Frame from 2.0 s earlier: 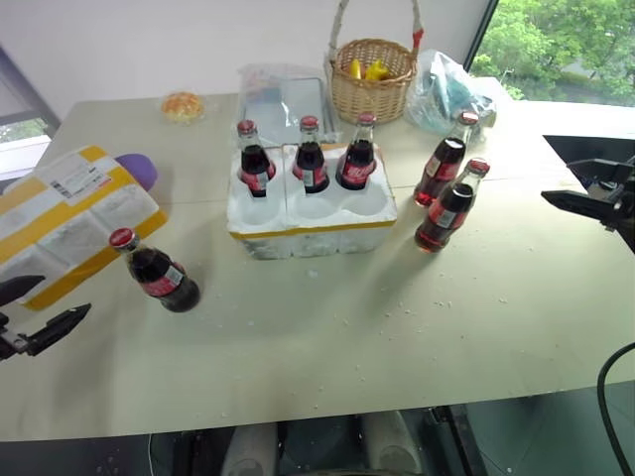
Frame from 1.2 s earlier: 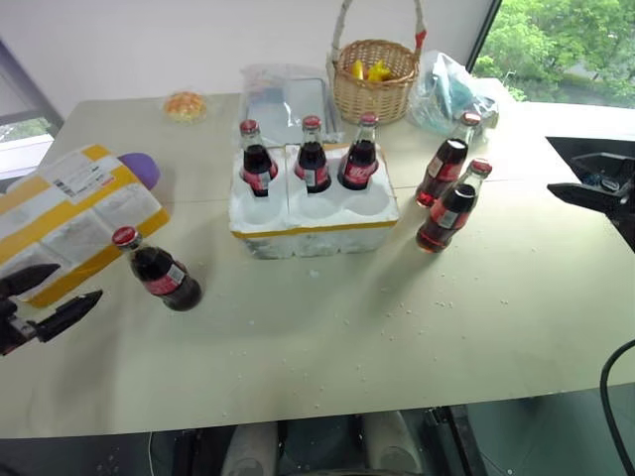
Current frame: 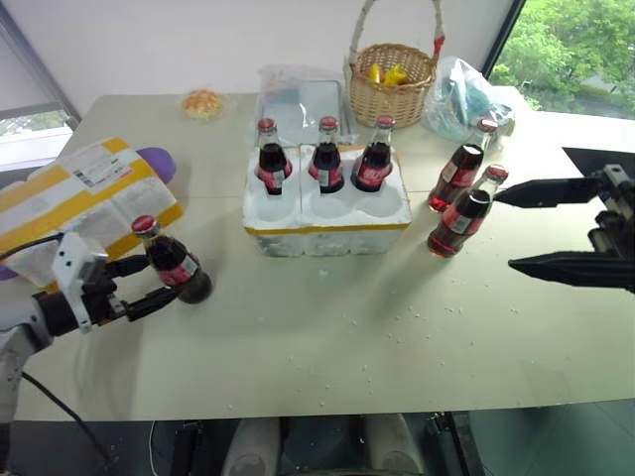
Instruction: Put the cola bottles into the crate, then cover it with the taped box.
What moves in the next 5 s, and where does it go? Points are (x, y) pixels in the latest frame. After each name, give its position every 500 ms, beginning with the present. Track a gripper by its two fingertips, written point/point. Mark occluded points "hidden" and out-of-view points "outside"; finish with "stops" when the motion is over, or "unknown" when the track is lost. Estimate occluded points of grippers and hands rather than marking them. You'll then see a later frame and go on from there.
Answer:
glass cola bottle: (175, 264) (174, 265) (199, 220) (241, 148) (268, 173) (270, 196) (276, 197) (276, 197) (273, 197) (272, 197) (267, 197)
glass cola bottle: (463, 215) (463, 215) (463, 215) (463, 215) (463, 215) (463, 215) (467, 216) (462, 213) (462, 212) (466, 209) (457, 165)
left gripper: (159, 257)/(183, 290) (170, 258)/(200, 281) (205, 218)/(229, 241) (260, 151)/(271, 178) (277, 177)/(287, 203) (266, 182)/(271, 218) (213, 216)/(218, 263) (231, 225)/(244, 269) (236, 221)/(251, 265) (239, 218)/(256, 263) (240, 219)/(257, 263)
right gripper: (493, 197)/(508, 263) (483, 191)/(492, 253) (476, 197)/(482, 257) (469, 209)/(472, 267) (485, 206)/(481, 265) (493, 201)/(481, 254) (506, 220)/(481, 250) (482, 215)/(453, 234) (469, 210)/(442, 222) (457, 201)/(434, 210) (441, 157)/(419, 172)

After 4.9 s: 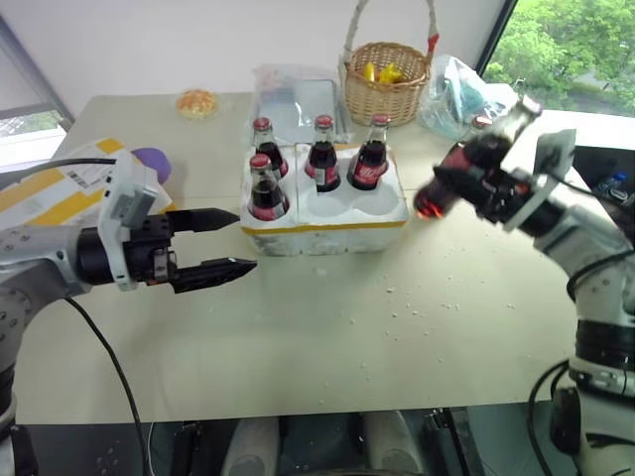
glass cola bottle: (472, 164) (397, 169) (332, 176) (330, 192) (329, 192) (329, 192) (327, 193) (324, 193) stops
glass cola bottle: (453, 168) (457, 168) (460, 169) (460, 169) (457, 168) (457, 168) (455, 168) (454, 168) (450, 156) (423, 131) (381, 170)
left gripper: (240, 218)/(257, 263) (238, 220)/(257, 265) (237, 220)/(257, 265) (238, 217)/(258, 263) (244, 214)/(261, 260) (256, 206)/(270, 252) (251, 206)/(268, 252) (247, 206)/(265, 252) stops
right gripper: (455, 155)/(433, 170) (383, 166)/(363, 183) (322, 178)/(305, 196) (323, 170)/(302, 203) (443, 195)/(412, 221) (504, 187)/(461, 192) (486, 176)/(449, 182) (467, 165)/(437, 172) (451, 148)/(425, 157) (413, 128)/(389, 144) (374, 166)/(352, 187)

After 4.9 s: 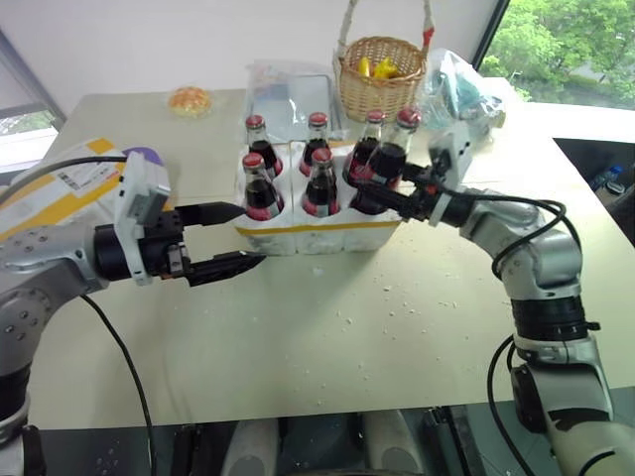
glass cola bottle: (383, 167) (374, 183) (371, 189) (375, 190) stops
white foam box with yellow tape: (68, 215) (68, 215) (68, 215) (71, 214) (77, 209) (80, 200) (75, 191) (75, 169) (130, 79) (185, 23) (256, 21)
left gripper: (246, 210)/(266, 256) (239, 211)/(260, 254) (121, 240)/(156, 268) outside (0, 256)/(22, 280) (9, 244)/(25, 265) (6, 234)/(18, 248) (3, 204)/(11, 212) (16, 69)/(22, 79) (48, 20)/(56, 30) (115, 15)/(122, 25)
right gripper: (375, 165)/(354, 184) (368, 170)/(342, 198) (422, 164)/(400, 202) (466, 155)/(456, 203) (476, 138)/(472, 195) (482, 129)/(479, 189) (483, 137)/(478, 194) (486, 142)/(478, 197) (482, 147)/(472, 201) (475, 150)/(465, 204) (478, 153)/(465, 205)

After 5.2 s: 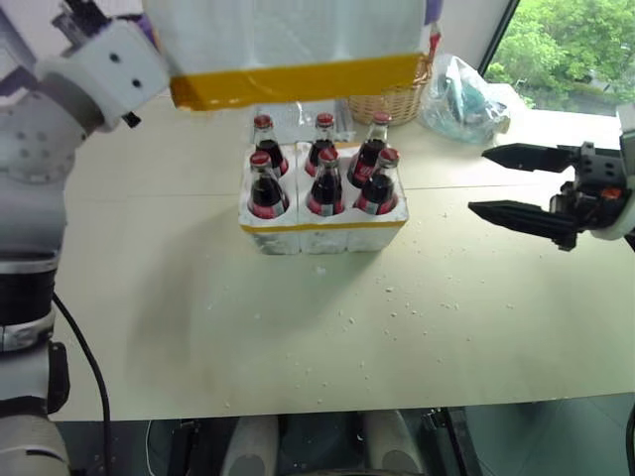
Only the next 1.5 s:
white foam box with yellow tape: (290, 35) (327, 94) (326, 140) (322, 159)
left gripper: (151, 25)/(157, 35) (201, 79)/(205, 90) (203, 122)/(207, 154) (174, 155)/(193, 203)

